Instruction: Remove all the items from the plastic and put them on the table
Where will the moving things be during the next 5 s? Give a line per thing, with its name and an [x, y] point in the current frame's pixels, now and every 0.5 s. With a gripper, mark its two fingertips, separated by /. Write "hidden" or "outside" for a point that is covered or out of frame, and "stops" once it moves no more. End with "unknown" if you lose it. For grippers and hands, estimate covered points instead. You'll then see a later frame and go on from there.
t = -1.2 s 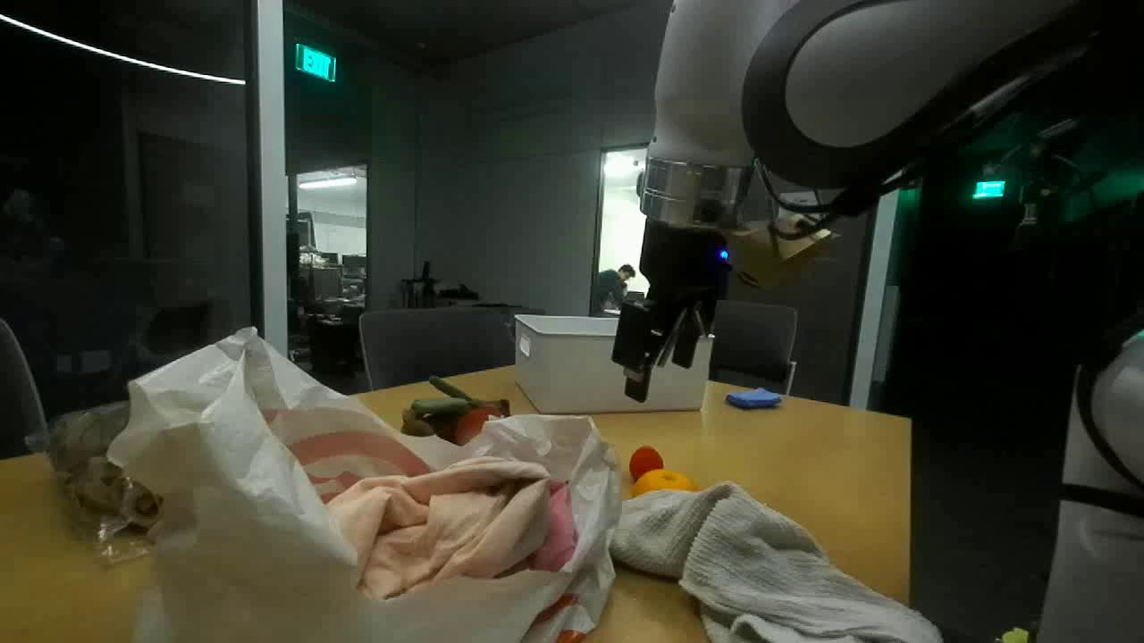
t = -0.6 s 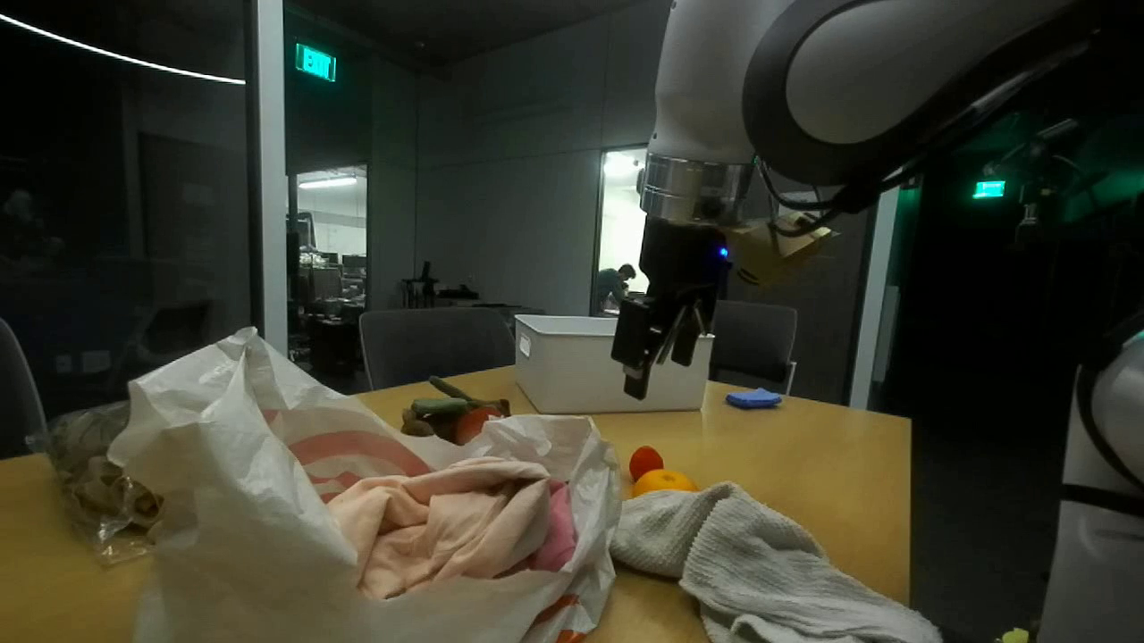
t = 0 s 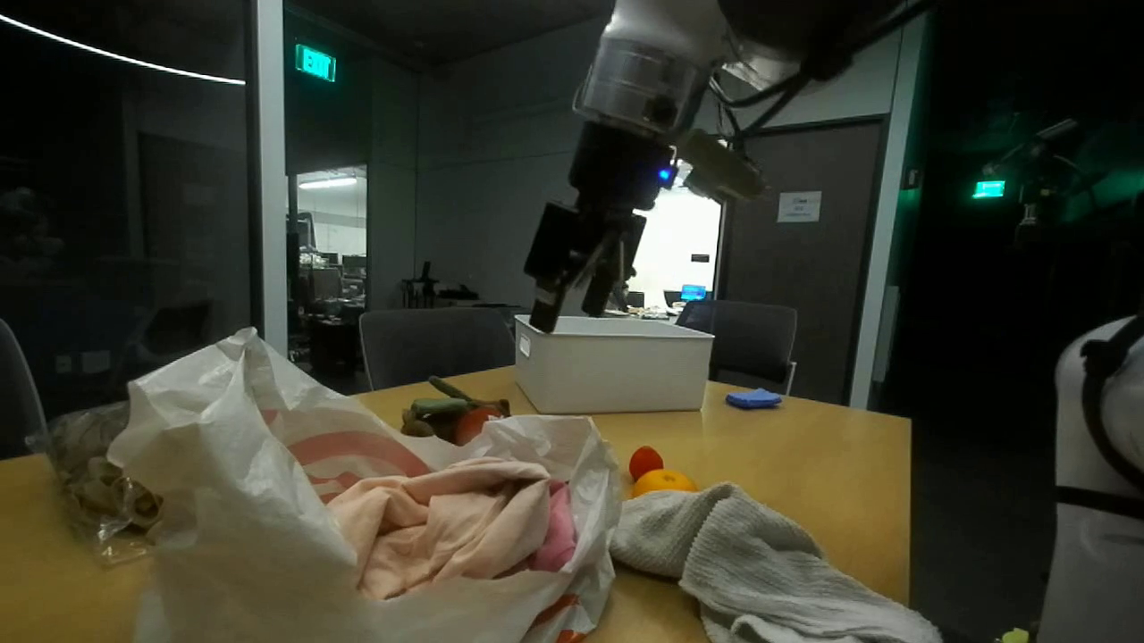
peach cloth: [441, 529] [442, 529] [441, 535] [437, 540] [441, 535] [441, 531] [390, 509] [443, 460] [505, 389] [562, 280] [636, 237]
pink cloth: [543, 527] [544, 528] [543, 529] [540, 530] [540, 530] [538, 527] [504, 510] [564, 433] [631, 340] [678, 250] [727, 235]
white plastic bag: [354, 514] [354, 514] [353, 515] [351, 516] [353, 515] [354, 514] [310, 507] [335, 512] [362, 518] [369, 516] [377, 513]
gripper: [591, 315]/[546, 331] [510, 383]/[474, 430] [514, 459]/[489, 521] [509, 478]/[479, 534] [513, 494]/[489, 530] [503, 506]/[498, 513] [456, 448]/[450, 450] [467, 316]/[461, 314] [539, 259]/[535, 254] [608, 125]/[605, 120] [690, 133]/[685, 131]

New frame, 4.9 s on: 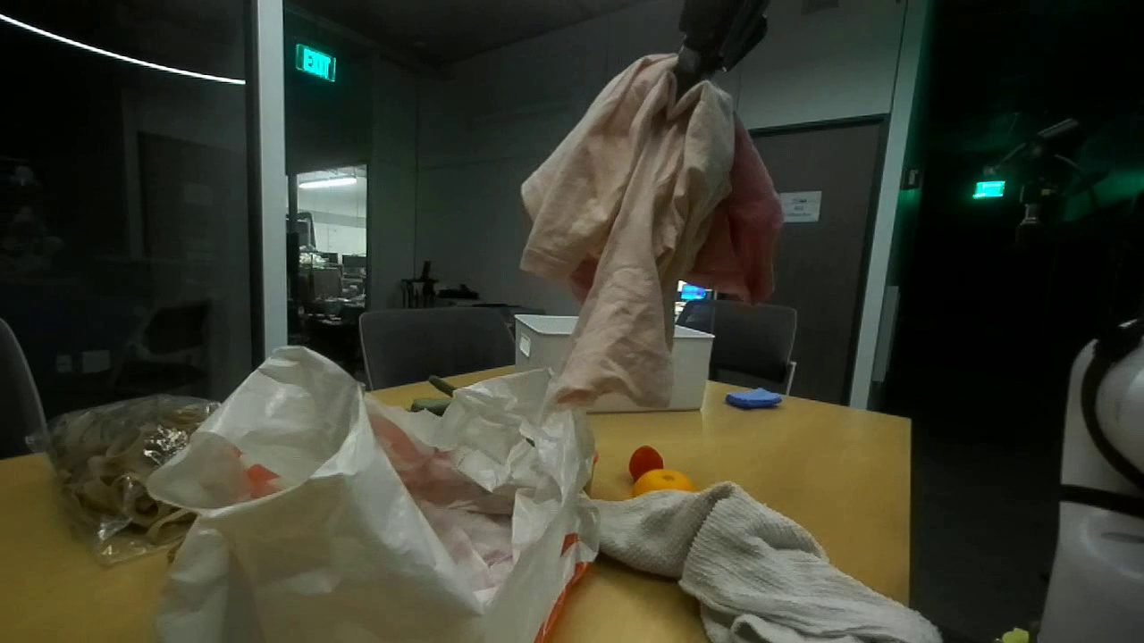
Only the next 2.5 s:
peach cloth: [629, 220] [654, 285] [679, 350] [700, 404] [703, 414] [707, 425]
pink cloth: [724, 218] [737, 283] [750, 348] [760, 403] [762, 415] [763, 428]
gripper: [675, 109]/[671, 106] [707, 206]/[702, 207] [711, 277]/[706, 280] [727, 344]/[719, 349] [711, 275]/[675, 292] [630, 241]/[580, 247]

